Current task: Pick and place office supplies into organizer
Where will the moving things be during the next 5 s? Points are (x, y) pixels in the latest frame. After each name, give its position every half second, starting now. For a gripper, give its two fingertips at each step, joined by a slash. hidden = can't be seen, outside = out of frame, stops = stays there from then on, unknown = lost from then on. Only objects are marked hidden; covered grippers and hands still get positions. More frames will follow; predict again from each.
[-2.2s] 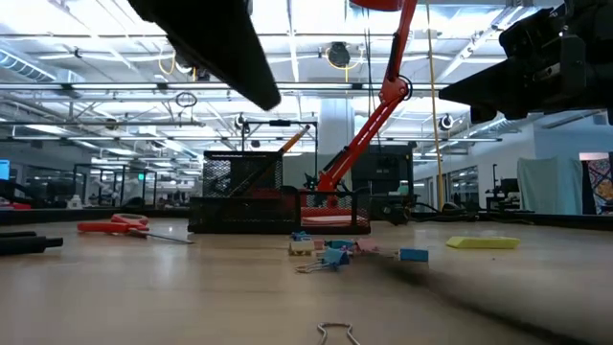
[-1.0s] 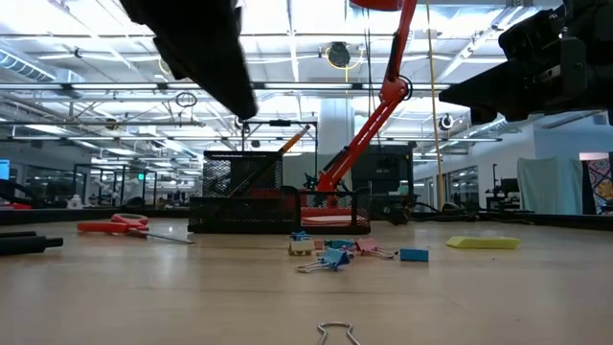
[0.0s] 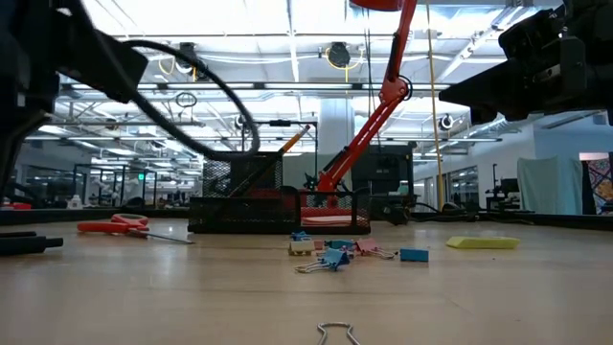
black pen: (11, 235) (13, 235) (28, 229) (42, 223) (154, 123) (225, 110) (261, 128) (252, 157) (248, 170) (249, 174) (249, 176)
robot's left gripper: outside outside outside (52, 247)/(52, 249) (201, 101)/(203, 101) (251, 60)/(253, 60) (289, 105)/(291, 105) (274, 138)/(275, 138) (271, 150)/(273, 150) (272, 151)/(275, 151) (274, 139)/(280, 137)

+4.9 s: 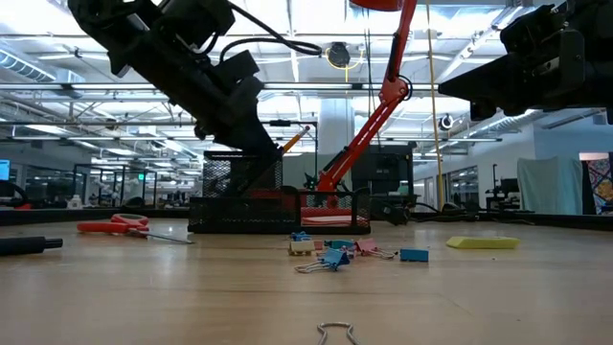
black pen: (19, 245) (19, 245) (19, 245) (19, 245) (19, 245) (47, 226) (93, 195) (140, 163) (245, 42) (280, 34) (259, 81)
robot's left gripper: (271, 151)/(278, 150) (237, 33)/(239, 22) (100, 16)/outside outside (17, 240)/(9, 246) outside (16, 273)/(15, 274) (220, 143)/(220, 142) outside outside (266, 45)/(266, 43)

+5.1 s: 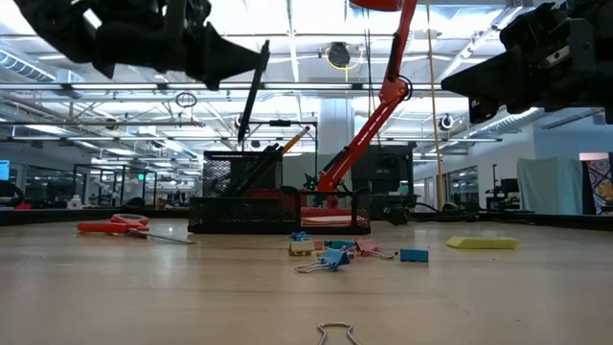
black pen: (248, 176) (248, 176) (238, 178) (233, 178) stops
black pen: (253, 92) (240, 145) (236, 167) (236, 175) stops
black mesh organizer: (279, 196) (279, 196) (268, 196) (262, 196) stops
robot's left gripper: (263, 58)/(263, 57) (255, 115)/(255, 114) (257, 153)/(257, 153) (265, 137)/(264, 134) (245, 15)/(236, 3) (229, 31)/(228, 31) (220, 65)/(218, 64) (219, 65)/(219, 64) (218, 72)/(215, 71) (214, 81)/(212, 81) (207, 95)/(206, 94)
robot's right gripper: (445, 82)/(444, 83) (445, 82)/(444, 83) (444, 83)/(444, 83) (445, 83)/(444, 83) (445, 82)/(444, 83) (455, 58)/(455, 58) outside outside outside outside outside

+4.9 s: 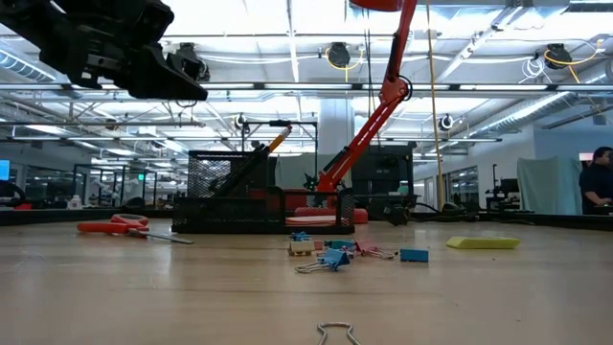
black pen: hidden hidden hidden hidden hidden (606, 263) (562, 254) (538, 249) stops
robot's left gripper: (206, 95)/(206, 95) (208, 95)/(204, 95) (206, 102)/(203, 102) (206, 102)/(203, 102) (205, 104)/(202, 103) (205, 105)/(201, 105) (204, 106)/(201, 105) (201, 111)/(198, 110) (199, 114)/(196, 113) stops
robot's right gripper: outside outside outside outside outside outside (526, 246)/(528, 247) (513, 212)/(513, 212) (476, 212)/(498, 225) (480, 244)/(500, 252) (524, 303)/(535, 299)

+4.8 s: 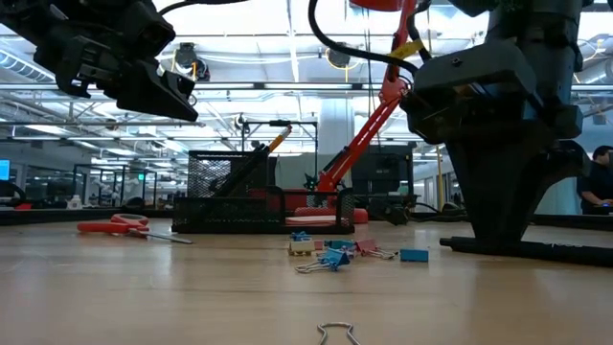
black pen: (536, 250) (536, 250) (539, 249) (541, 247) (487, 186) (338, 84) (293, 102) (248, 121) (212, 138) (211, 150) (210, 163)
robot's left gripper: (198, 116)/(194, 116) (198, 116)/(194, 116) (192, 124)/(188, 124) (192, 125)/(188, 124) (192, 124)/(189, 123) (205, 55)/(203, 55) (178, 21)/(176, 20) (178, 28)/(176, 27) (176, 36)/(175, 35) stops
robot's right gripper: (493, 271)/(510, 274) (541, 307)/(549, 301) (590, 306)/(590, 303) (525, 268)/(525, 267) (447, 178)/(448, 179) (313, 53)/(315, 56) (258, 36)/(260, 37) (250, 69)/(252, 71) (211, 108)/(213, 109) (212, 134)/(215, 134) (210, 137)/(218, 138)

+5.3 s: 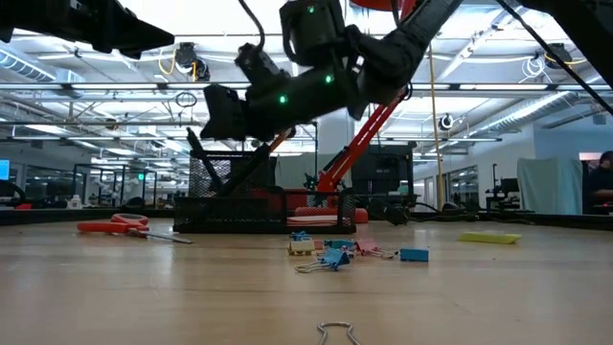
yellow eraser: (489, 238) (489, 238) (489, 238) (489, 238) (489, 238) (489, 238) (489, 238) (459, 220) (412, 199) (328, 176) (243, 153)
robot's left gripper: (175, 41)/(173, 40) (173, 44)/(171, 43) (171, 65)/(168, 63) (182, 78)/(179, 77) (181, 84)/(178, 83) (181, 84)/(178, 83) (180, 85)/(177, 84) (180, 84)/(177, 83) stops
robot's right gripper: (209, 127)/(220, 128) (261, 5)/(268, 11) (380, 105)/(388, 110) (449, 174)/(463, 174) (474, 219)/(493, 220) (481, 233)/(498, 234) (500, 263)/(513, 257) (502, 257)/(505, 256) (400, 182)/(403, 186) (294, 78)/(296, 84) (243, 145)/(246, 145)

